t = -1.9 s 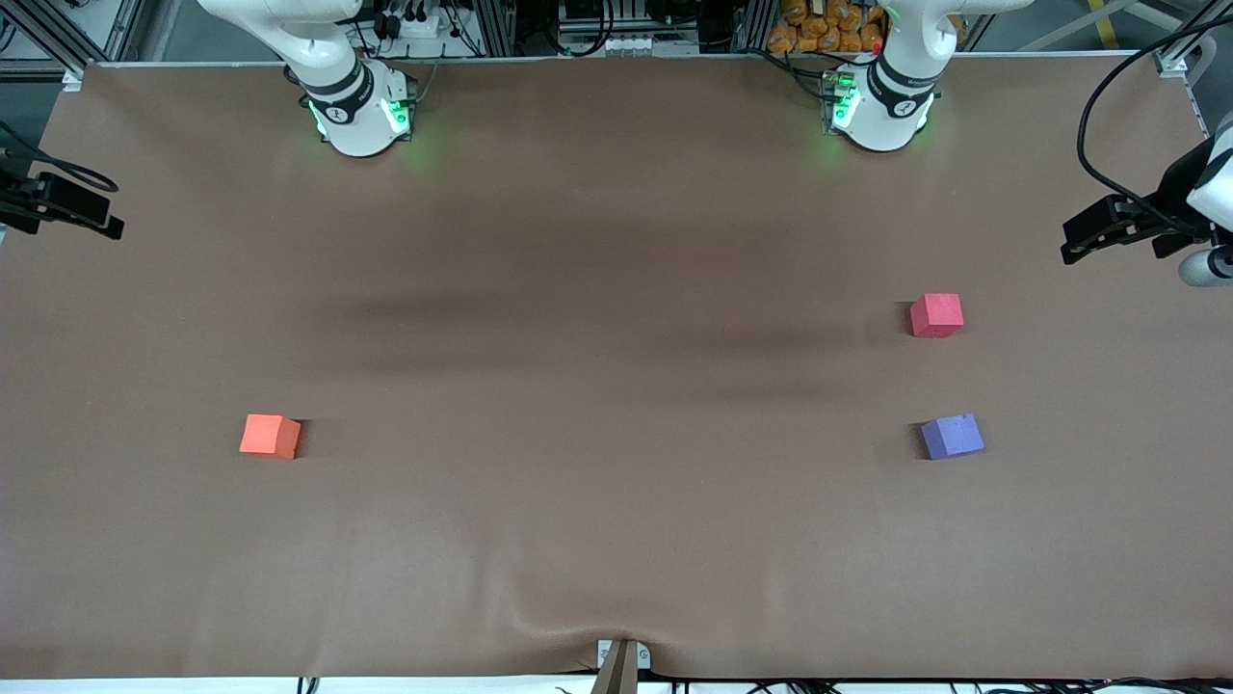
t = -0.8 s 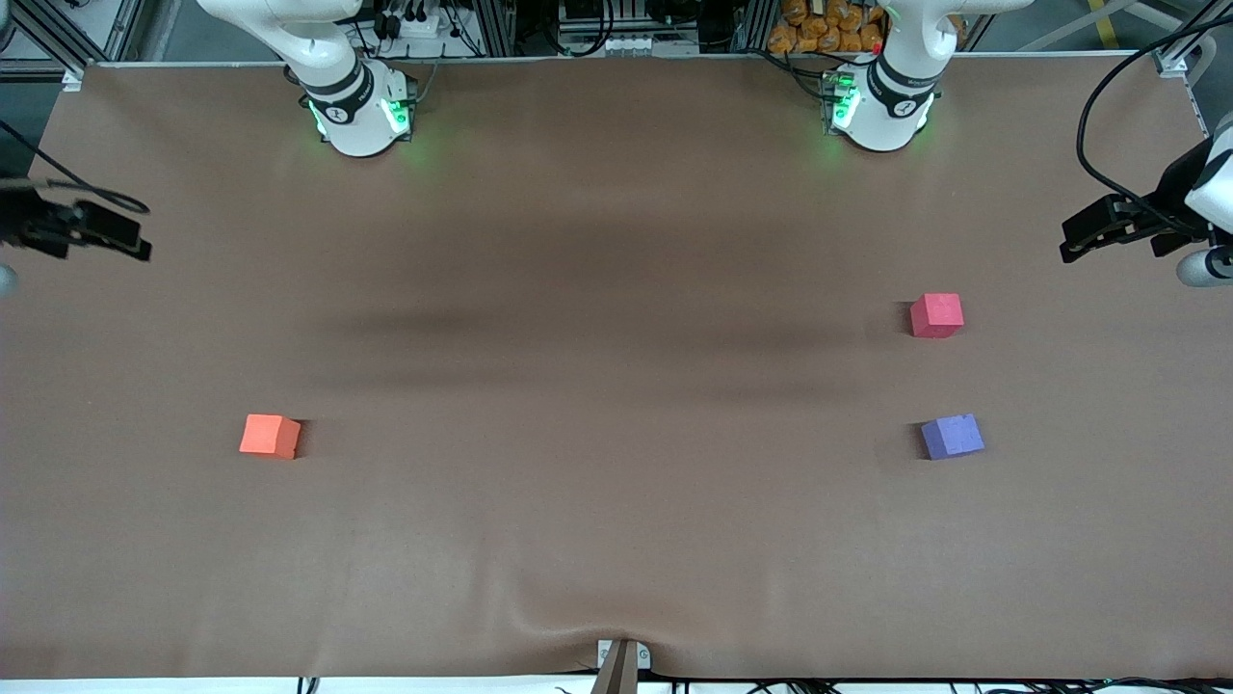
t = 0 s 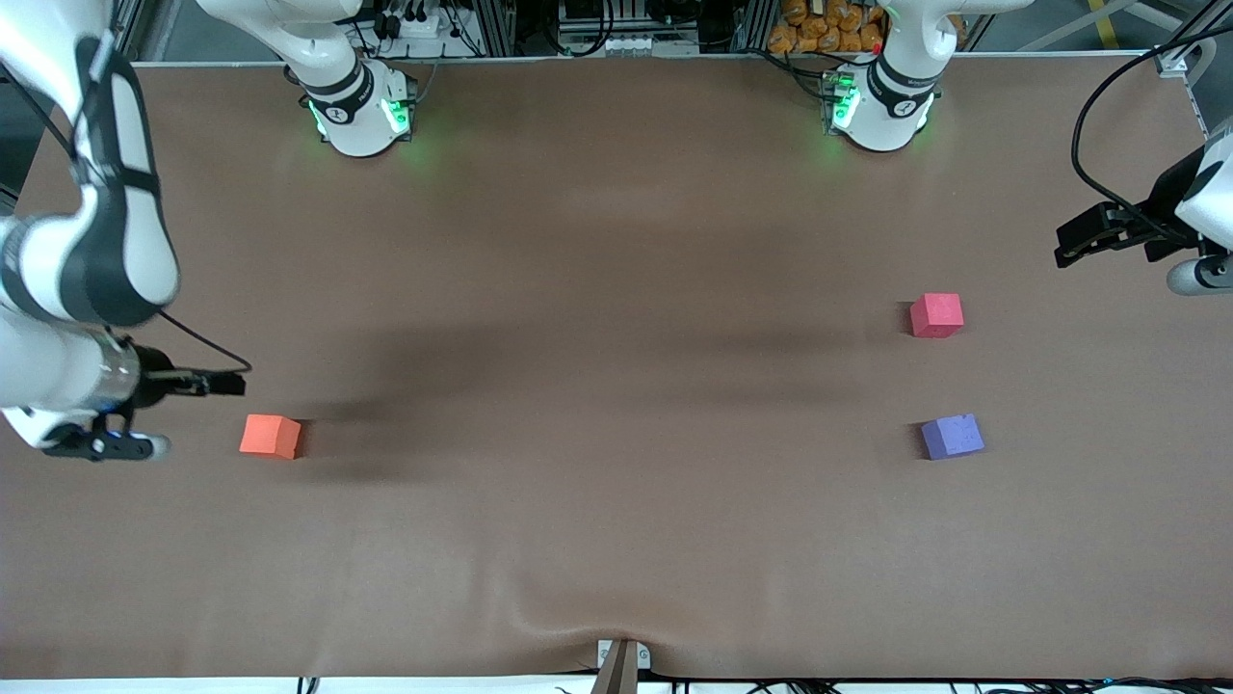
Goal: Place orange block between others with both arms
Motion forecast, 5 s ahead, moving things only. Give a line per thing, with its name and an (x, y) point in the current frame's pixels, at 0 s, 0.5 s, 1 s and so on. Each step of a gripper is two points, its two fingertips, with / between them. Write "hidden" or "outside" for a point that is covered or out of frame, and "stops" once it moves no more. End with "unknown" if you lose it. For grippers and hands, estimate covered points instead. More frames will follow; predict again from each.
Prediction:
orange block: (270, 436) (270, 436) (270, 436) (269, 436) (264, 443) (290, 452) (417, 424) (530, 384) (618, 354) stops
robot's right gripper: (177, 384)/(238, 387) (203, 428)/(256, 434) (224, 433)/(276, 438) (248, 429)/(288, 432) (248, 436)/(279, 438) (261, 447)/(292, 441) (398, 420)/(429, 412) (517, 371)/(547, 369) (602, 339)/(631, 340) (613, 348)/(640, 350) (605, 352)/(642, 354)

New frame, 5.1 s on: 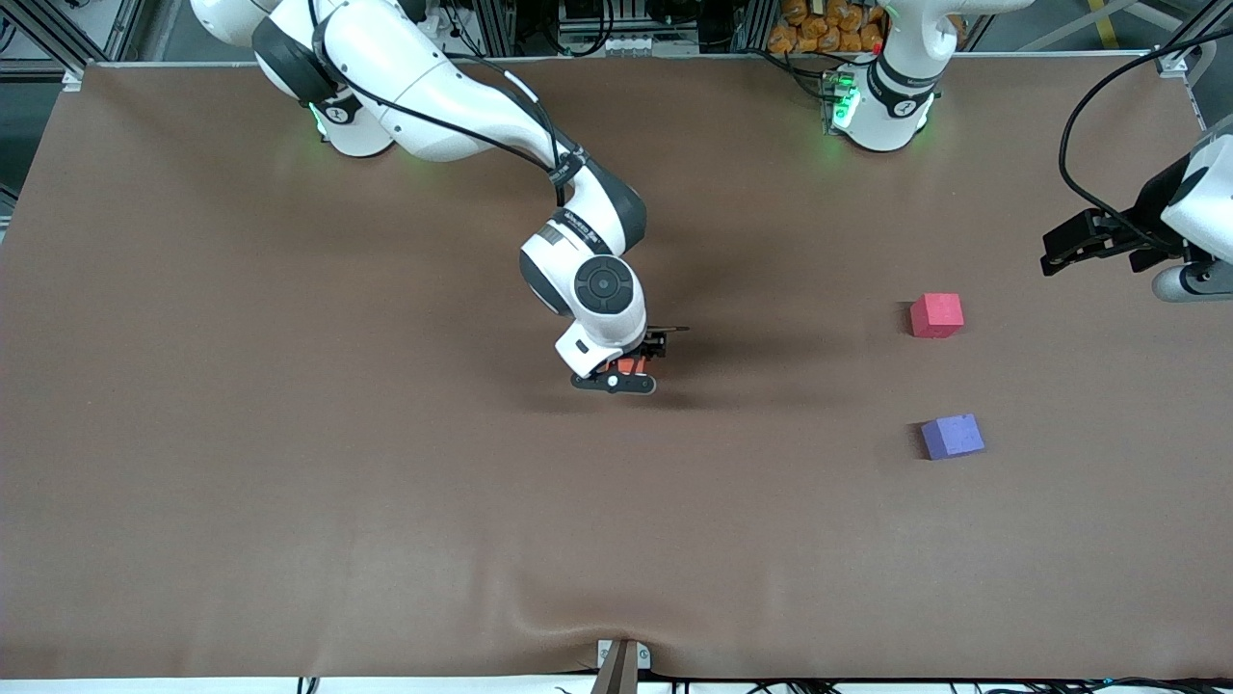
robot's left gripper: (1047, 269)/(1129, 264) (1048, 269)/(1129, 265) (1048, 269)/(1129, 265) (1046, 270)/(1128, 265) (964, 293)/(1041, 295) (738, 343)/(805, 341) (644, 356)/(706, 354) (594, 347)/(652, 346) (588, 342)/(643, 340) (596, 343)/(648, 343) (602, 344)/(653, 346)
robot's right gripper: (602, 353)/(645, 355) (574, 375)/(627, 380) (362, 432)/(423, 434) (126, 399)/(199, 395) (79, 265)/(160, 261) (78, 246)/(153, 243) (77, 243)/(154, 242) (61, 252)/(140, 251) (72, 254)/(150, 252) (80, 254)/(158, 252) (89, 255)/(166, 252)

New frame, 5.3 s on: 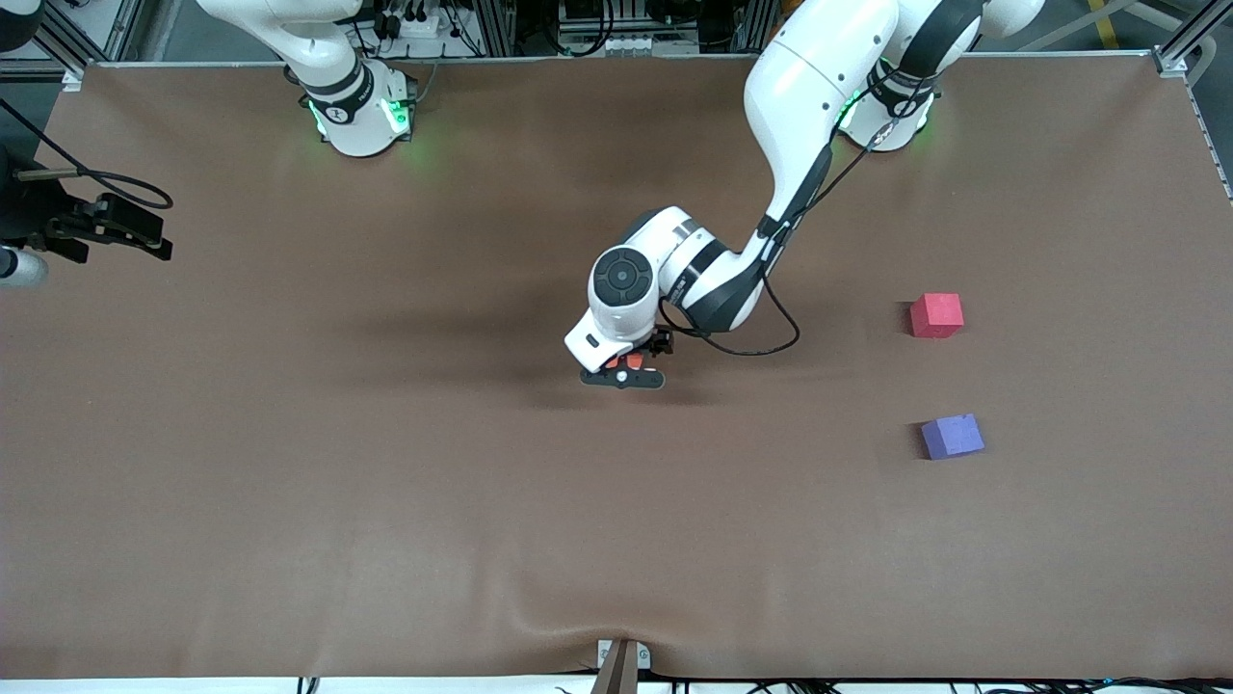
orange block: (626, 359) (628, 362) (630, 366) (742, 394) (895, 401) (935, 388) (959, 374) (950, 375) stops
robot's left gripper: (600, 348)/(650, 350) (609, 352)/(642, 354) (614, 362)/(643, 362) (724, 383)/(759, 376) (881, 397)/(916, 386) (956, 389)/(988, 382) (946, 368)/(975, 367) (936, 370)/(964, 370) (933, 375)/(960, 375) (929, 376)/(968, 376) (948, 383)/(1002, 380)

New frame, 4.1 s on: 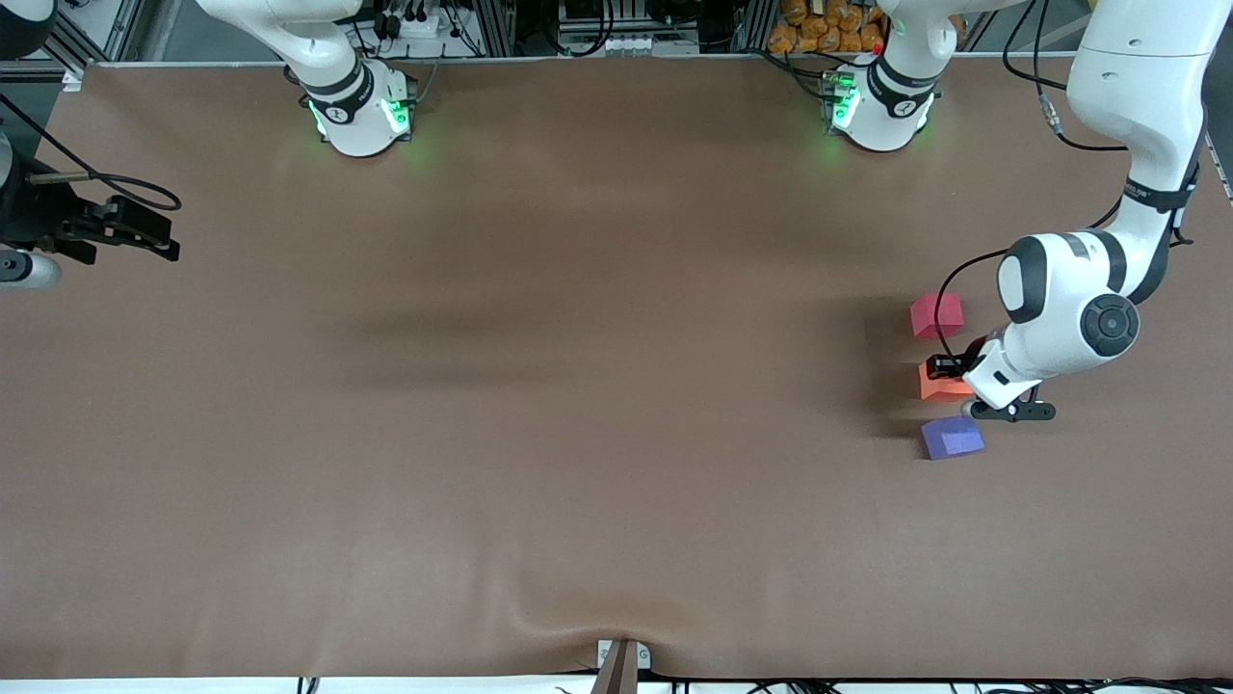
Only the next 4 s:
robot's left gripper: (933, 375)/(960, 375) (928, 377)/(973, 378) (955, 383)/(1010, 379) (1024, 355)/(1092, 349) (1068, 316)/(1145, 310) (1067, 288)/(1148, 284) (1053, 264)/(1135, 261) (1051, 251)/(1132, 247) (1049, 247)/(1130, 245)

